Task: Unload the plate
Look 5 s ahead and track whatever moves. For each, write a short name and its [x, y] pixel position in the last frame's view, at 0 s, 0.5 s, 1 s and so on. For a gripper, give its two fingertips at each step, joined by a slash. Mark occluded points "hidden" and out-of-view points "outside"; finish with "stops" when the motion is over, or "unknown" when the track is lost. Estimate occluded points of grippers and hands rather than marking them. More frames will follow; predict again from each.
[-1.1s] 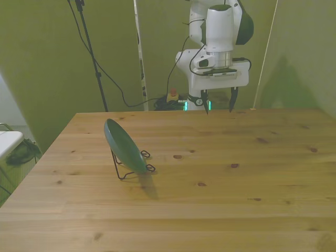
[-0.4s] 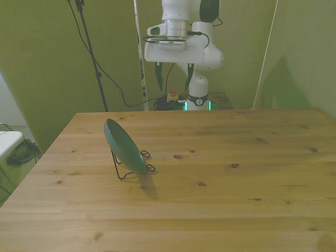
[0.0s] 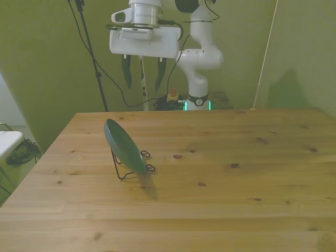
green plate: [125, 146] [125, 146] [125, 146] [125, 146] [126, 146] [126, 146] [127, 146] [131, 142] [175, 137] [214, 173] [204, 180]
gripper: [133, 86]/[157, 88] [120, 91]/[146, 97] [95, 100]/[121, 110] [92, 116]/[118, 125] [95, 123]/[121, 130] [99, 128]/[120, 133] [105, 130]/[116, 132] [108, 125]/[110, 126] [148, 118]/[148, 118] [186, 161]/[186, 161] [176, 174]/[176, 174]

